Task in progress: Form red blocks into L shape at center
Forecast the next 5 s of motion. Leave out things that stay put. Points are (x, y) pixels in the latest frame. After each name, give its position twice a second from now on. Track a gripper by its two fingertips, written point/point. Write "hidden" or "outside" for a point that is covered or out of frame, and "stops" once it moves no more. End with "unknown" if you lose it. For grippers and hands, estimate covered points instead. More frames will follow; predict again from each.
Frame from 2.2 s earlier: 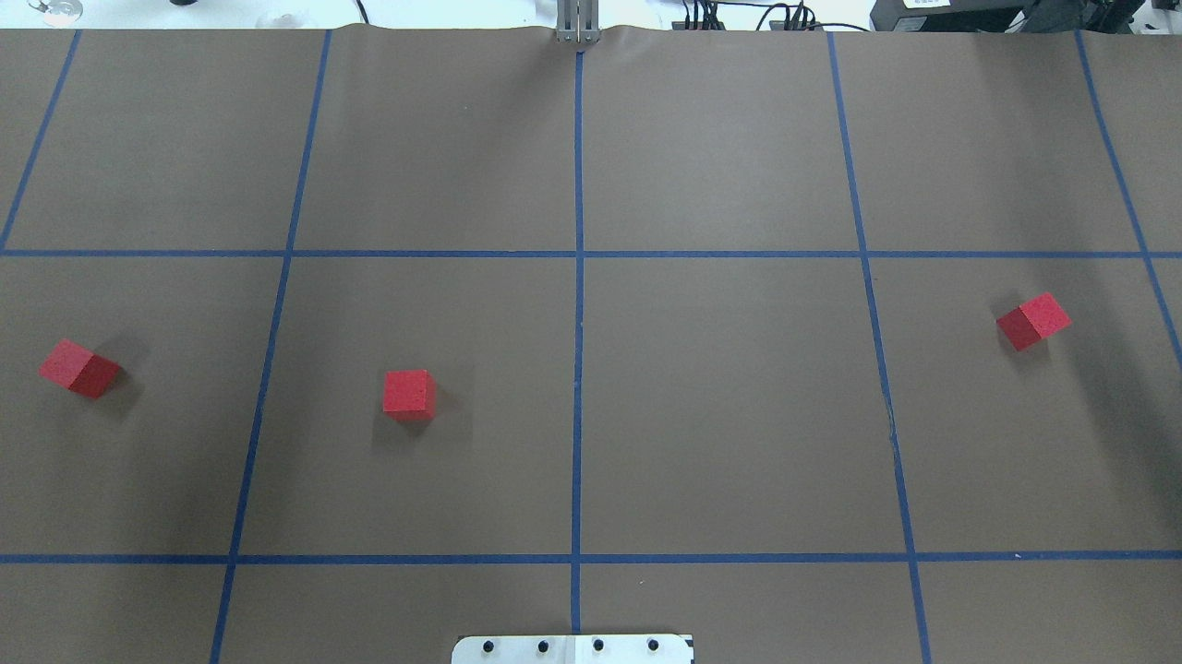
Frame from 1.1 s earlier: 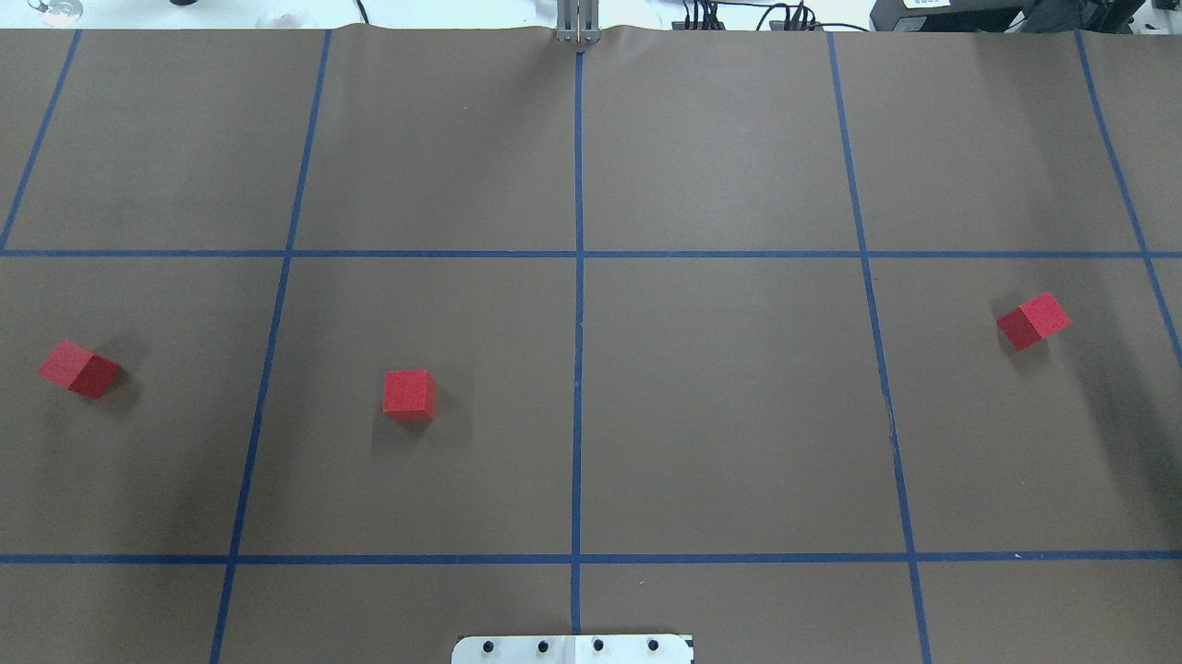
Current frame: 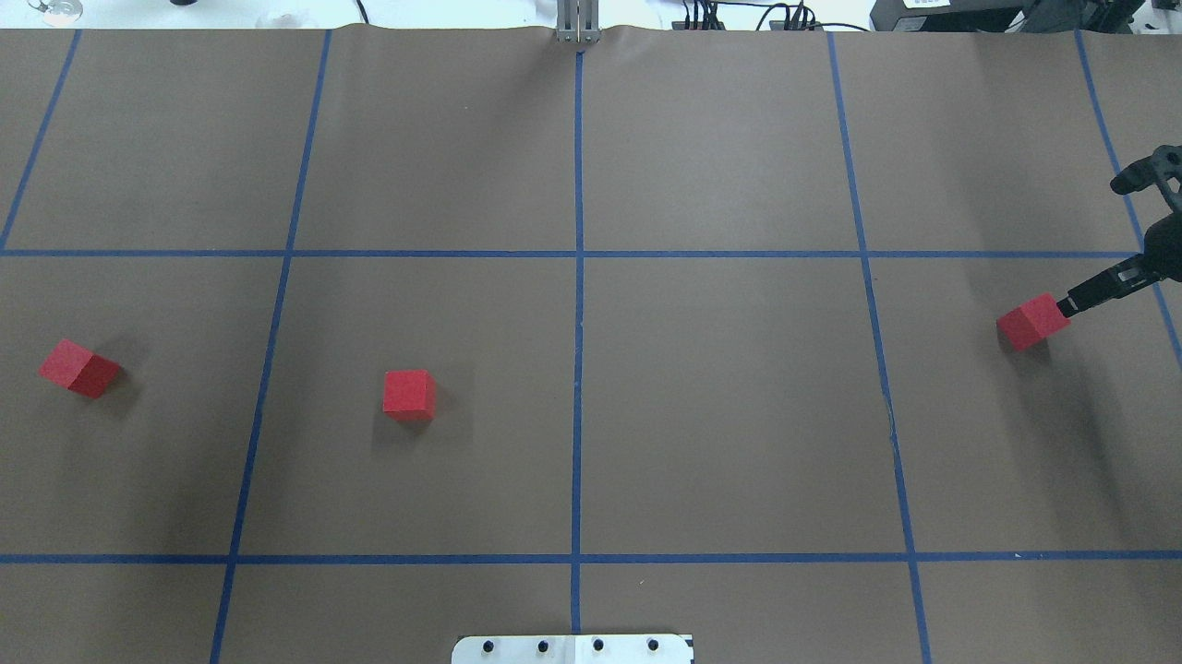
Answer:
red cube: (1032, 321) (1032, 321) (1027, 322) (970, 316) (912, 309) (762, 324) (631, 340) (596, 342) (579, 343) stops
robot's right gripper: (1065, 309)/(1118, 287) (1036, 325)/(1089, 302) (1023, 336)/(1076, 311) (1018, 330)/(1062, 309) (960, 305)/(992, 297) (724, 320)/(762, 322) (589, 336)/(629, 344) (565, 336)/(603, 345) (568, 338)/(606, 344) (561, 339)/(605, 344) (548, 330)/(616, 335)

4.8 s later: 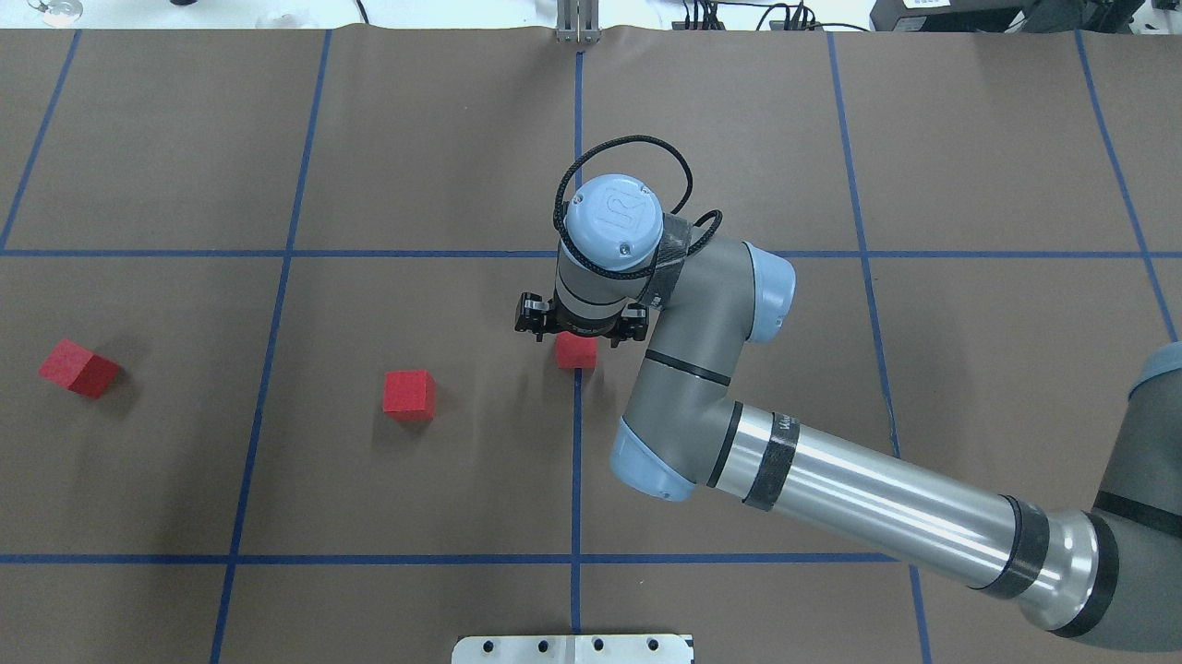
red cube: (408, 395) (408, 395) (408, 395) (408, 395) (408, 395) (412, 394) (417, 393) (445, 371) (525, 322) (570, 277) (592, 265)
robot's left gripper: outside outside/(5, 292) (182, 330)/(243, 317) (314, 391)/(376, 383) (358, 394)/(420, 388) (380, 405)/(444, 401) (396, 405)/(452, 403) (412, 390)/(451, 388) (511, 331)/(552, 329) (559, 277)/(599, 280) (574, 258)/(614, 261)
robot's right gripper: (547, 336)/(614, 341) (589, 306)/(658, 314) (749, 289)/(818, 297) (804, 284)/(873, 291) (806, 285)/(875, 292) (808, 286)/(877, 293) (809, 287)/(878, 294) (813, 290)/(882, 296) (817, 292)/(885, 298) (818, 293)/(887, 299) (840, 294)/(909, 299)

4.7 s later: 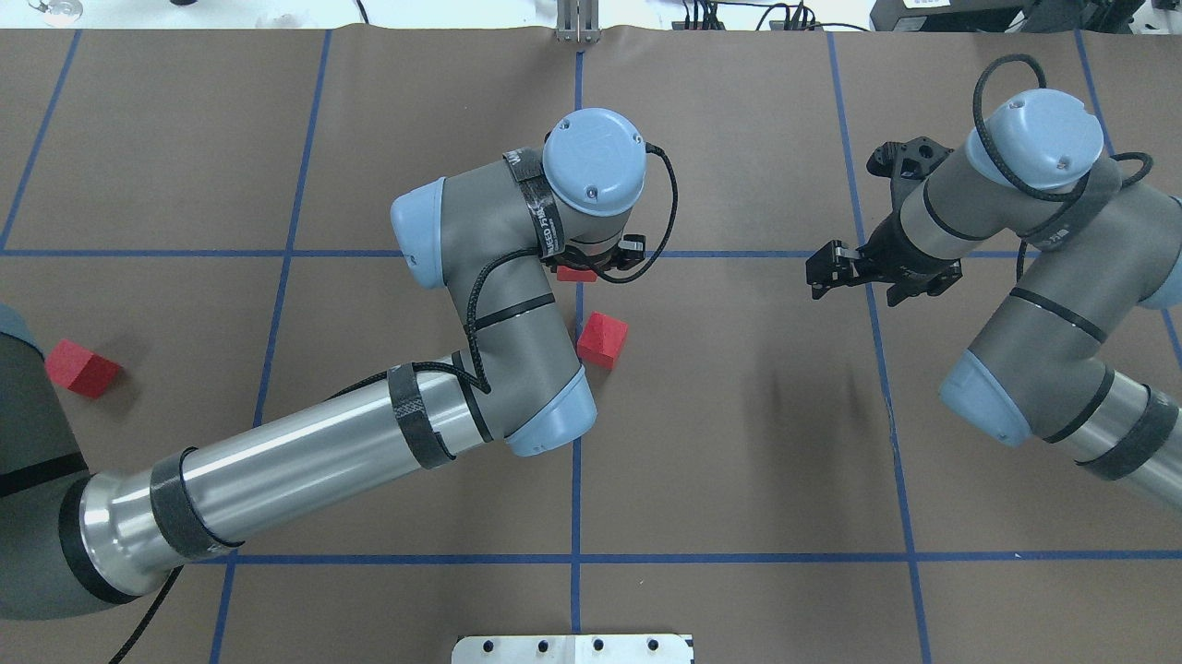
red cube: (576, 262) (602, 268) (626, 274) (623, 284) (617, 295) (613, 303) (606, 307) (596, 311) (586, 317) stops
robot's left gripper: (559, 266)/(599, 269) (588, 257)/(628, 260) (598, 279)/(637, 284) (596, 288)/(633, 293) (593, 300)/(631, 305) (591, 308)/(629, 313) (586, 310)/(624, 314) (575, 314)/(613, 318) (568, 323)/(606, 328) stops
robot's right gripper: (819, 293)/(888, 299) (866, 292)/(936, 294) (890, 287)/(960, 288) stops

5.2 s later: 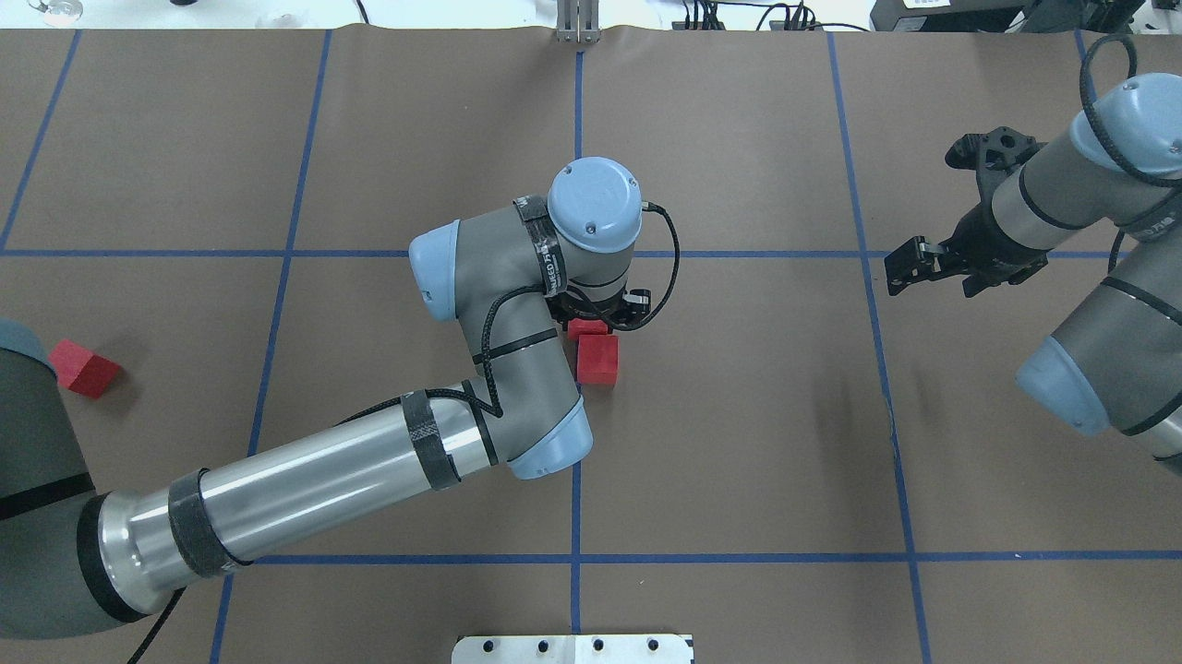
robot's left gripper: (571, 325)/(609, 328) (574, 329)/(613, 330) (579, 329)/(617, 330) (579, 331)/(618, 332) (568, 329)/(634, 331) (528, 296)/(598, 296) (296, 286)/(368, 293) (71, 289)/(138, 309) (42, 292)/(96, 328) (29, 311)/(82, 345) (45, 338)/(101, 366)

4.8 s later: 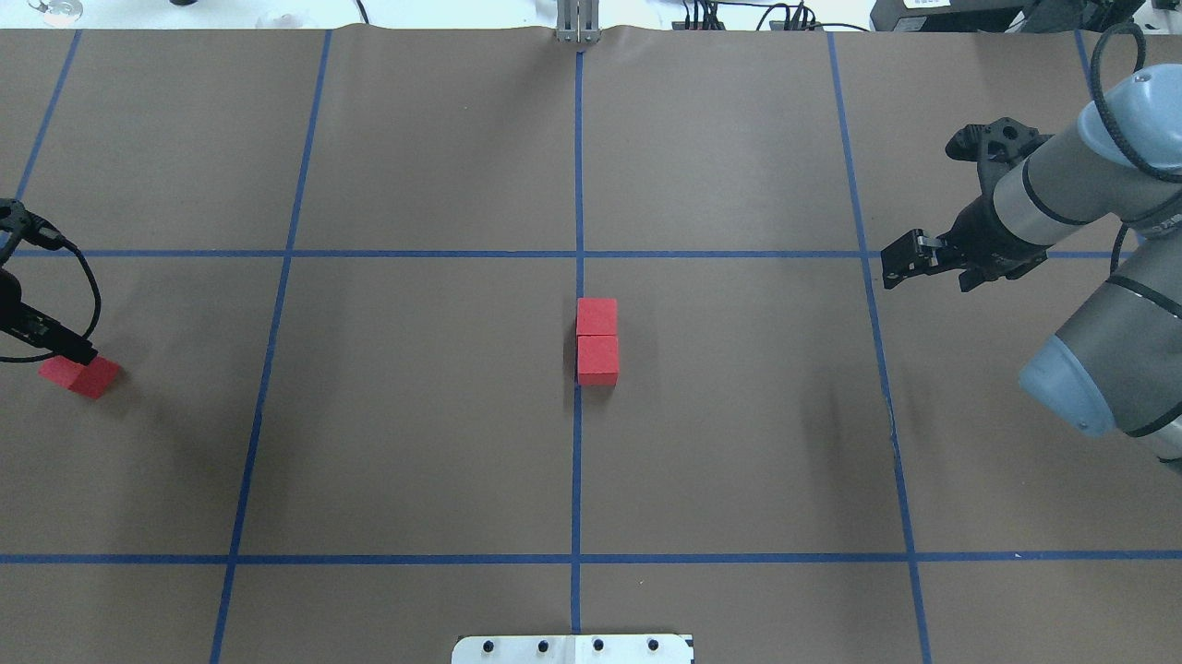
red cube: (79, 369) (83, 370) (101, 375) (165, 341) (327, 330) (512, 319) (531, 312) (534, 318) (537, 325) (542, 326) (547, 324)
robot's left gripper: (35, 329)/(92, 359) (59, 352)/(114, 380) (83, 361)/(124, 382) (159, 332)/(193, 343) (314, 329)/(355, 316) (496, 332)/(528, 306) (521, 331)/(536, 296) (518, 336)/(524, 300) (528, 346)/(533, 310) (539, 345)/(543, 309) (544, 343)/(547, 307)

